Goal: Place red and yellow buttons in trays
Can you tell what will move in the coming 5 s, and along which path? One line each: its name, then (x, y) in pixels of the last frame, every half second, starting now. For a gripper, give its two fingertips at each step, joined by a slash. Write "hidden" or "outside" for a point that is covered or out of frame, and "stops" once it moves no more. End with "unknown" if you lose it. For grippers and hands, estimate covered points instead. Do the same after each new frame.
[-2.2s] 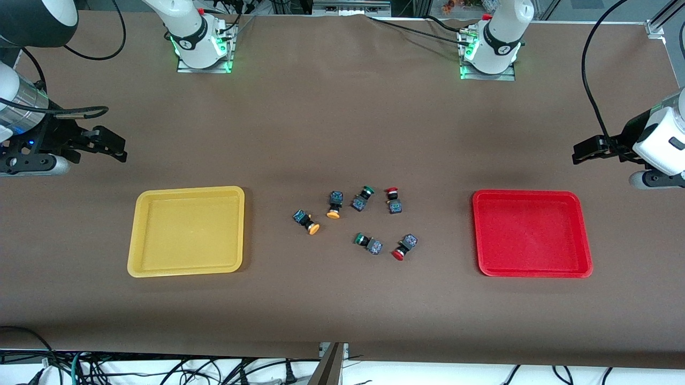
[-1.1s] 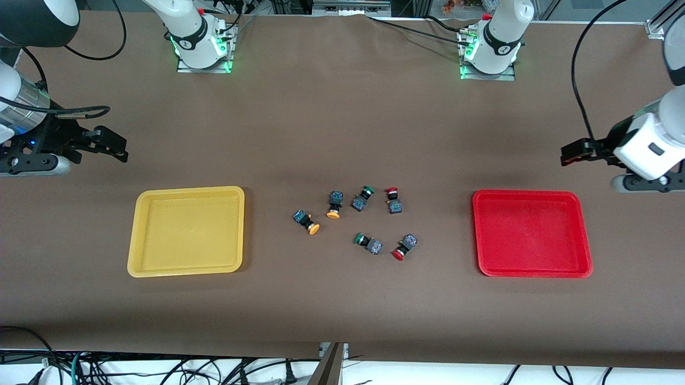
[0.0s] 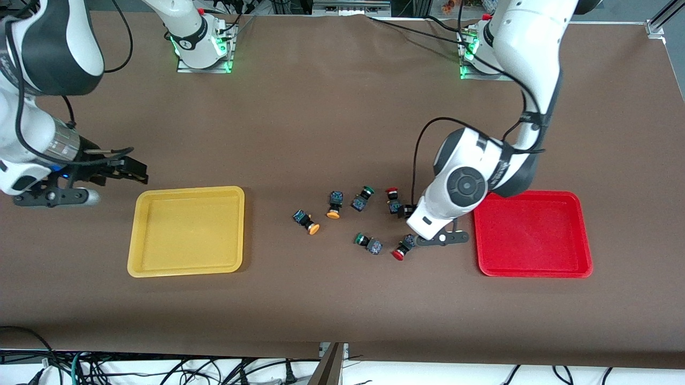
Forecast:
yellow push button: (306, 221) (306, 221) (306, 221) (306, 221) (306, 221) (306, 221) hidden (208, 234) (196, 232) hidden (196, 232)
red push button: (394, 200) hidden hidden hidden (473, 219) (543, 224) (561, 227) (560, 227) hidden (560, 227) (560, 227)
robot's left gripper: (407, 215)/(438, 212) (384, 206)/(412, 204) (387, 204)/(405, 202) (397, 209)/(408, 209) (491, 229)/(504, 230) (558, 227)/(570, 228) (555, 228)/(567, 229) (548, 231)/(570, 234) (477, 241)/(506, 251) (422, 244)/(450, 256) (401, 238)/(426, 251)
robot's right gripper: (106, 182)/(144, 180) (153, 193)/(187, 189) (227, 213)/(258, 202) (282, 236)/(309, 223) (293, 234)/(319, 221) (294, 229)/(312, 221) (276, 230)/(289, 226) (193, 235)/(206, 232) (184, 236)/(206, 231) (233, 224)/(262, 223) (300, 200)/(327, 205)

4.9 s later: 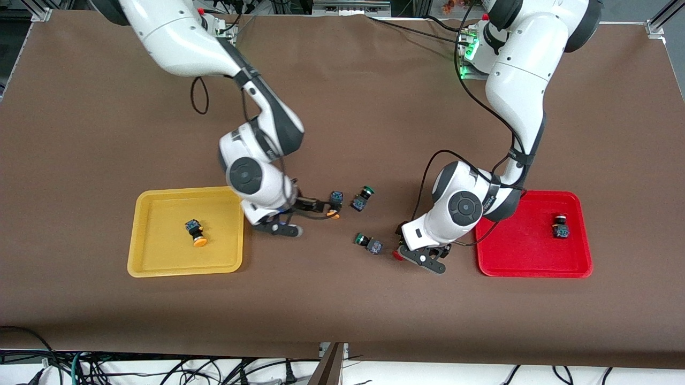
yellow push button: (335, 204) (335, 204) (333, 204) (331, 203) hidden hidden (225, 217) stops
red push button: (405, 247) (405, 247) hidden hidden (501, 226) (503, 220) (504, 215) stops
robot's left gripper: (402, 239)/(428, 252) (393, 237)/(418, 250) (400, 244)/(412, 250) (456, 241)/(470, 246) (505, 222)/(519, 224) (497, 211)/(510, 212) (496, 213)/(511, 213) (507, 216)/(538, 219) (538, 200)/(575, 203) (577, 147)/(621, 150) (571, 140)/(614, 139)
robot's right gripper: (289, 205)/(317, 209) (319, 189)/(345, 197) (323, 192)/(347, 199) (316, 201)/(328, 204) (230, 213)/(244, 212) (210, 211)/(231, 210) (185, 222)/(217, 222) (142, 186)/(179, 185) (96, 148)/(134, 149) (86, 149)/(127, 148) (79, 150)/(122, 148)

